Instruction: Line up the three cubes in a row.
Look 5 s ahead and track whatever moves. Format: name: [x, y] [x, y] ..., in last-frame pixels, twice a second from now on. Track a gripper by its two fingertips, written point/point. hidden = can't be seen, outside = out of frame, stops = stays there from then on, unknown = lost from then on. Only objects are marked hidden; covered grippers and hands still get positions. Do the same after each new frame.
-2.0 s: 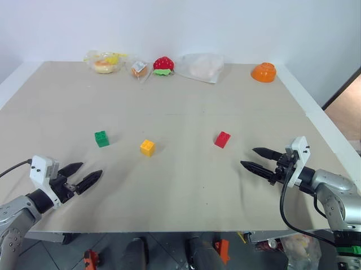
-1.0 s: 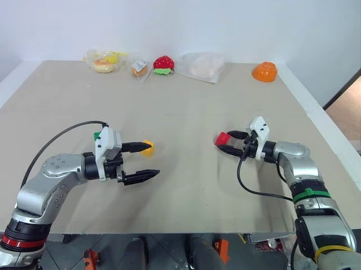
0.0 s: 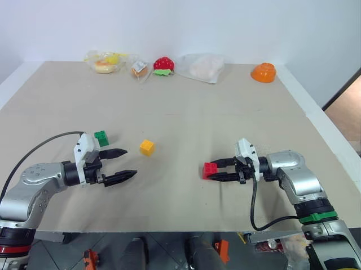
yellow cube: [147, 147] [147, 147] [147, 147] [147, 147] [146, 143] [165, 153] [181, 164] [180, 168] stops
left gripper: [127, 152]/[137, 172] [124, 156]/[134, 176] [128, 151]/[141, 166] [137, 145]/[152, 157] [141, 142]/[152, 149] [162, 151]/[170, 160] [179, 161]/[185, 173] [178, 165]/[183, 176] [173, 158]/[175, 181] [169, 157]/[173, 179] [180, 159]/[183, 178]
right gripper: [210, 163]/[207, 177] [211, 158]/[210, 180] [228, 106]/[225, 136] [224, 106]/[220, 134] [219, 116]/[215, 143] [219, 135]/[215, 161] [222, 137]/[218, 164] [222, 137]/[217, 163] [222, 136]/[217, 162] stops

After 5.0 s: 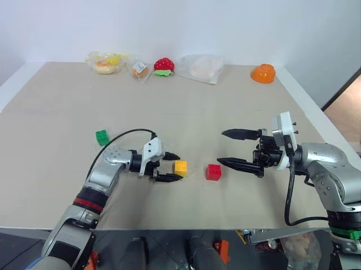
yellow cube: [180, 168] [178, 163] [161, 141] [159, 138] stops
green cube: [102, 138] [102, 138] [102, 138] [102, 138] [102, 138] [102, 138] [102, 138] [102, 138] [117, 132] [142, 123] [171, 132]
left gripper: [180, 159]/[183, 178] [176, 159]/[179, 169] [156, 138]/[163, 151] [134, 123]/[149, 136] [84, 118]/[108, 125] [76, 127]/[102, 132] [83, 131]/[107, 132] [92, 137]/[116, 139] [109, 134]/[129, 137] [136, 124]/[148, 131] [166, 132]/[172, 142]
right gripper: [221, 133]/[217, 159] [221, 133]/[217, 159] [218, 132]/[213, 159] [217, 132]/[213, 158] [211, 130]/[208, 157] [205, 130]/[204, 157] [208, 134]/[206, 161] [204, 128]/[200, 156] [207, 127]/[203, 154] [215, 127]/[210, 154] [226, 128]/[219, 154]

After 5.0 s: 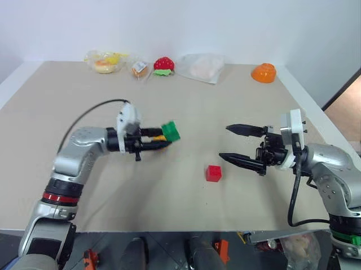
green cube: [171, 132] [174, 152] [176, 167] [178, 170] stops
left gripper: [166, 132]/[172, 142] [170, 150]/[173, 161] [173, 163]/[175, 174] [175, 161]/[176, 178] [164, 151]/[168, 172] [139, 141]/[148, 158] [137, 136]/[152, 148] [144, 133]/[160, 144] [156, 135]/[171, 146] [153, 133]/[170, 142] [152, 132]/[163, 138]
right gripper: [226, 128]/[219, 154] [227, 133]/[220, 159] [228, 142]/[222, 168] [227, 144]/[221, 170] [227, 140]/[221, 167] [227, 135]/[221, 162] [223, 124]/[215, 150] [223, 121]/[213, 146] stops

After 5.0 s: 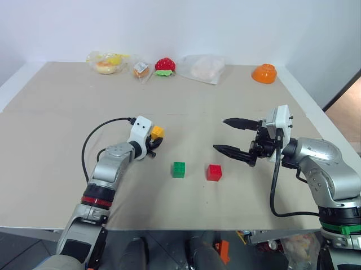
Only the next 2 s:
yellow cube: [157, 133] [153, 139] [150, 161] [149, 167] [142, 165]
left gripper: [152, 132]/[163, 138] [150, 138]/[158, 145] [148, 157]/[154, 170] [146, 162]/[152, 176] [141, 160]/[146, 173]
right gripper: [223, 121]/[213, 146] [221, 127]/[214, 154] [218, 139]/[214, 169] stops

